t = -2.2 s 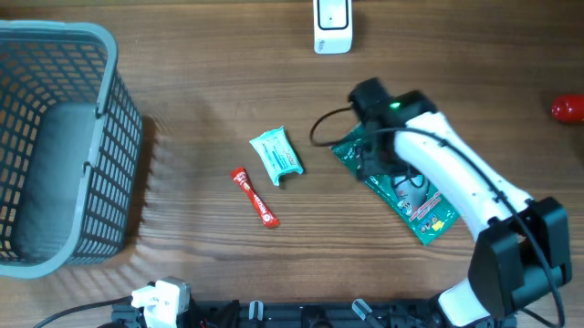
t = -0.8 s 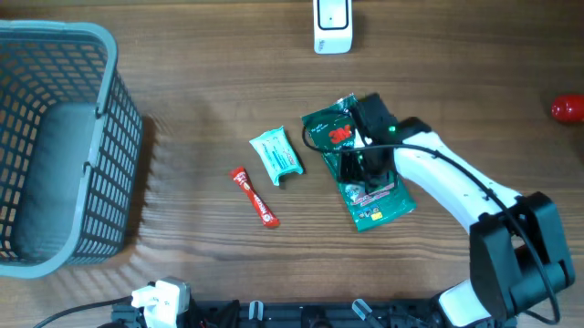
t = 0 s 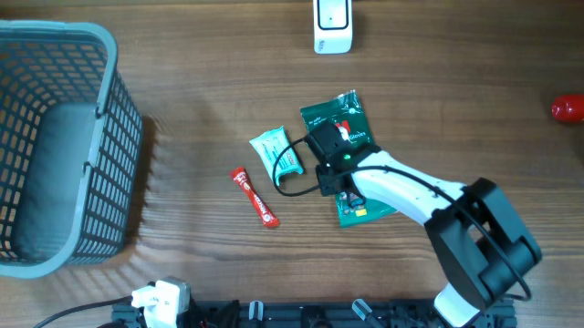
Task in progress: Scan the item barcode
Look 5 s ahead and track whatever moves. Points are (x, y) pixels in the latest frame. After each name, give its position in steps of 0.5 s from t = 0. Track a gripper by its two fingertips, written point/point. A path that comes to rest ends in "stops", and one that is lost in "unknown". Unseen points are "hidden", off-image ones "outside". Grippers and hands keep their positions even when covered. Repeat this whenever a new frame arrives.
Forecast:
green 3M glove package: (348, 159) (328, 155) (310, 157) (310, 165) (309, 173) (322, 182) (305, 169) (278, 169) (274, 170) (280, 166) (293, 165)
robot's right gripper: (334, 181)/(347, 177) (340, 173)/(340, 173) (310, 187)/(311, 186) (302, 219)/(327, 186) (297, 201)/(331, 176) (315, 190)/(316, 190) (301, 170)/(302, 169) (289, 192)/(289, 192) (287, 169)/(287, 169) (287, 169)/(287, 169) (300, 167)/(300, 168)

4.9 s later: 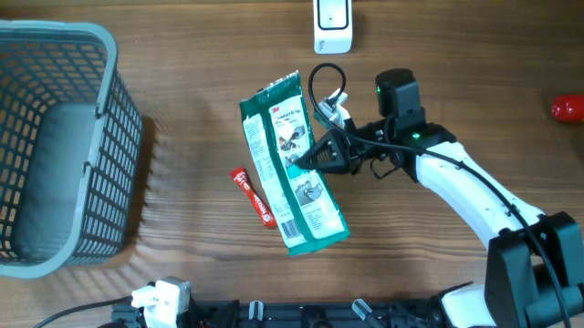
green 3M glove package: (293, 164) (293, 167) (294, 142) (296, 111) (304, 75) (321, 30) (330, 8) (361, 19) (513, 47) (548, 74) (557, 104)
robot's right gripper: (299, 166)/(299, 167) (300, 168)/(300, 169) (305, 145)/(305, 145) (300, 118)/(300, 118) (294, 92)/(294, 91) (308, 32)/(309, 32) (301, 8)/(302, 8) (344, 20)/(344, 20) (520, 35)/(521, 35) (534, 76)/(535, 76) (523, 79)/(564, 100)

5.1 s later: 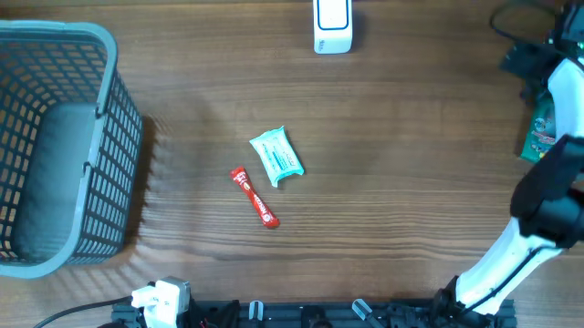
small light teal wipes packet: (276, 156) (276, 156) (276, 156) (276, 156) (278, 157) (279, 170) (281, 191) (283, 217) (280, 217) (280, 191) (282, 161)
robot's right gripper: (511, 62)/(552, 83) (348, 71)/(383, 91) (247, 159)/(280, 138) (263, 164)/(281, 148) (276, 159)/(277, 158) (266, 159)/(267, 158) (282, 197)/(282, 197) (282, 223)/(282, 223) (281, 226)/(281, 226) (281, 225)/(281, 225) (283, 155)/(283, 155)

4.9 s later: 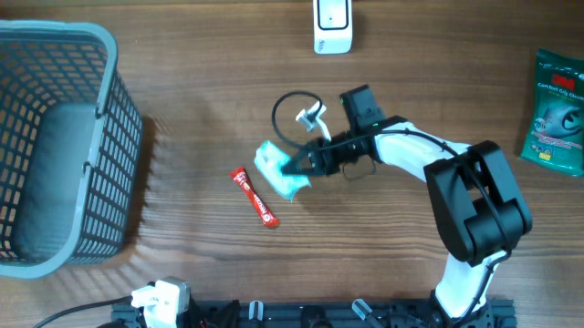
small light teal wipes packet: (281, 170) (285, 125) (323, 77) (349, 40) hidden (401, 20) (503, 52) (556, 103) (561, 94) stops
robot's right gripper: (283, 171)/(283, 171) (286, 109)/(286, 108) (313, 107)/(315, 106) (353, 45)/(355, 44) (344, 21)/(346, 20) (375, 28)/(376, 27) (537, 65)/(539, 65) (513, 69)/(554, 88) (315, 100)/(351, 99) (243, 201)/(265, 181) (241, 194)/(258, 180)

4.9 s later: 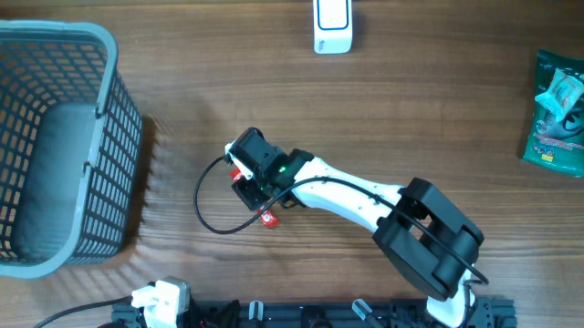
red Nescafe stick sachet: (255, 197) (260, 199) (281, 187) (312, 163) (317, 160) (308, 170) (268, 187) (263, 186) (265, 186) (275, 168) (282, 157)
robot's right gripper: (240, 194)/(257, 179) (250, 190)/(251, 189) (309, 155)/(314, 152) (302, 170)/(330, 156) (315, 158)/(332, 153) (322, 158)/(322, 158) (265, 190)/(265, 189) (260, 189)/(260, 189) (260, 188)/(260, 188) (276, 163)/(277, 163) (278, 161)/(278, 161)

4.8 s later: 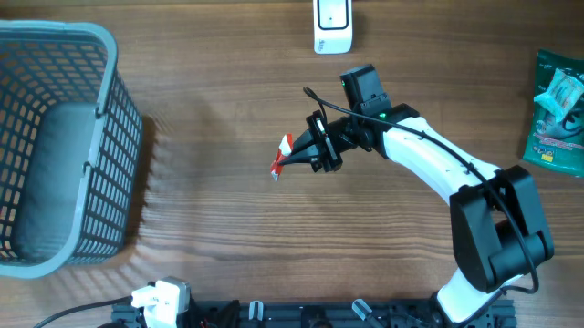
red Nescafe stick sachet: (282, 157) (282, 157) (291, 150) (301, 150) (275, 109) (251, 43) (232, 42) (239, 77) (261, 92) (290, 88) (315, 54)
robot's right gripper: (278, 161)/(278, 161) (278, 161)/(278, 161) (291, 152)/(291, 153) (297, 150)/(297, 150) (272, 112)/(272, 112) (243, 49)/(244, 48) (251, 14)/(251, 13) (274, 127)/(274, 126) (274, 138)/(274, 138) (298, 77)/(298, 77) (317, 27)/(317, 27)

